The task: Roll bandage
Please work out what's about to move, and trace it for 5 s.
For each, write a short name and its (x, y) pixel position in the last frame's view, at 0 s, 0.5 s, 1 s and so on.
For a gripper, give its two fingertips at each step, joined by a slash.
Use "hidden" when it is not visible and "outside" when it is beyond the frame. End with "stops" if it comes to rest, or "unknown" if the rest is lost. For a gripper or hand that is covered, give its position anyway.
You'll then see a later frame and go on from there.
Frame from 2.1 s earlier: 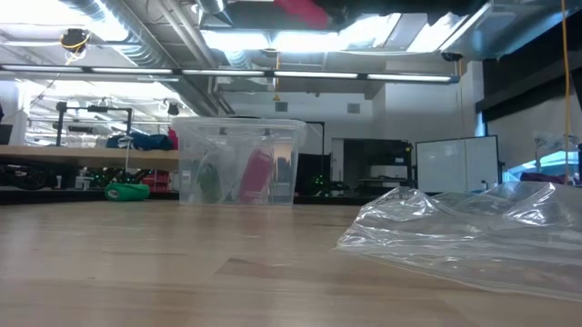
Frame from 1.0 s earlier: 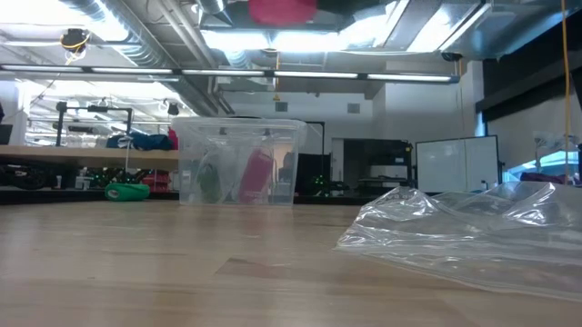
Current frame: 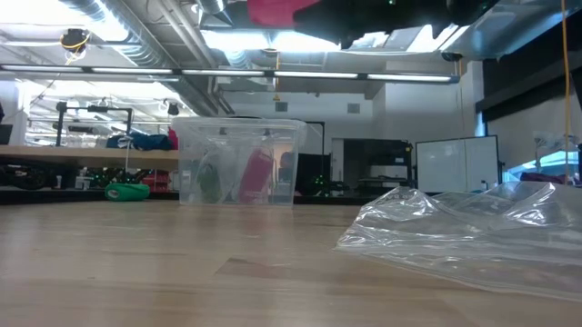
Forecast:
red bandage roll: (285, 9) (284, 8) (284, 6) hidden hidden hidden (291, 3) stops
robot's right gripper: (294, 17)/(295, 27) (294, 11)/(295, 22) (294, 10)/(294, 15) outside outside outside outside outside outside outside outside

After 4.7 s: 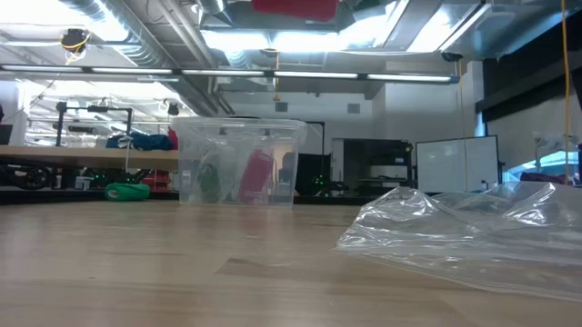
robot's left gripper: outside outside outside (273, 0)/(273, 0) outside outside outside outside outside outside outside
robot's right gripper: outside outside outside outside outside outside outside/(331, 1) (372, 7)/(367, 23) outside/(317, 16) outside outside

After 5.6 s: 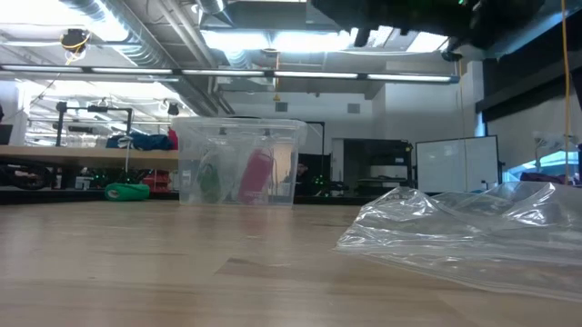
red bandage roll: hidden hidden hidden hidden hidden hidden (297, 5) (301, 35) (306, 104) (312, 172) (315, 199)
robot's left gripper: outside outside outside outside outside outside (270, 9)/(270, 10) (277, 10)/(277, 10) (296, 88)/(296, 88) (288, 181)/(288, 182) (281, 202)/(282, 203)
robot's right gripper: outside/(313, 3) outside outside outside outside outside outside (290, 4)/(290, 4) (291, 88)/(291, 88) (292, 176)/(292, 176) (287, 199)/(287, 199)

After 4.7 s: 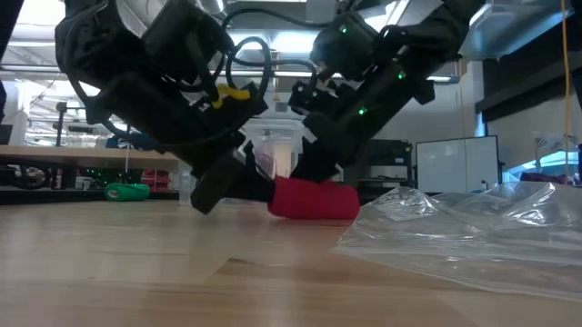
robot's left gripper: (282, 201)/(283, 202) (279, 199)/(281, 204) (277, 152)/(280, 156) (293, 186)/(298, 189) (292, 199)/(297, 201) stops
robot's right gripper: (287, 196)/(288, 196) (288, 199)/(288, 199) (292, 202)/(292, 202) (290, 201)/(291, 201) (282, 191)/(286, 191) (313, 142)/(312, 144) (347, 174)/(333, 171) (333, 202)/(319, 193) (333, 212)/(320, 204) (336, 209)/(320, 200) (348, 232)/(330, 223)

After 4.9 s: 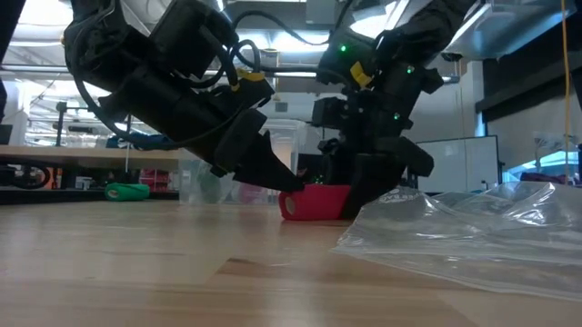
clear plastic zip bag: (491, 234) (491, 234) (491, 234) (491, 234) (491, 234) (491, 234) (484, 235) (449, 237) (407, 234) (366, 231) (366, 231)
robot's left gripper: (292, 199)/(297, 201) (292, 197)/(297, 199) (276, 157)/(279, 159) (263, 161)/(265, 162) (250, 164)/(250, 164) (254, 160)/(253, 158) (246, 157)/(243, 151) (254, 161)/(256, 154) (259, 160)/(261, 154) (326, 64)/(325, 45) (347, 188)/(343, 208)
robot's right gripper: (346, 221)/(329, 213) (347, 232)/(334, 227) (344, 179)/(325, 177) (388, 142)/(363, 149) (451, 155)/(414, 160) (524, 148)/(465, 156) (549, 191)/(485, 192) (480, 260)/(443, 233) (365, 217)/(364, 203) (436, 96)/(397, 113) (487, 168)/(440, 166)

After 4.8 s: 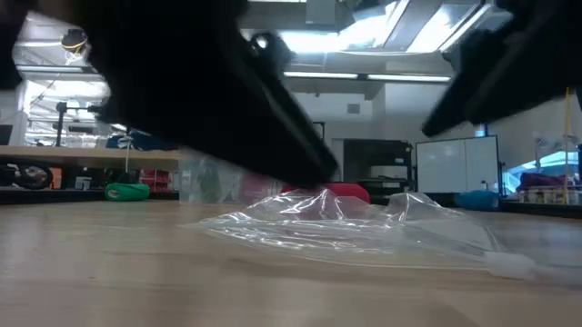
clear plastic zip bag: (366, 231) (366, 231) (366, 229) (365, 201) (353, 151) (336, 124) (330, 107) (324, 109) (321, 113) (312, 115) (302, 123)
robot's left gripper: (337, 175)/(328, 188) (349, 188)/(343, 208) (331, 207)/(324, 230) (342, 224)/(342, 226) (348, 59)/(348, 59) (329, 66)/(329, 66) (327, 8)/(327, 8) (319, 24)/(319, 24) (319, 23)/(319, 23) (316, 27)/(316, 27) (315, 31)/(315, 30)
robot's right gripper: (471, 124)/(429, 136) (512, 175)/(454, 171) (491, 161)/(446, 160) (504, 164)/(452, 158) outside/(452, 30) outside outside outside (365, 44)/(339, 39) (351, 15)/(330, 13) (359, 98)/(335, 85)

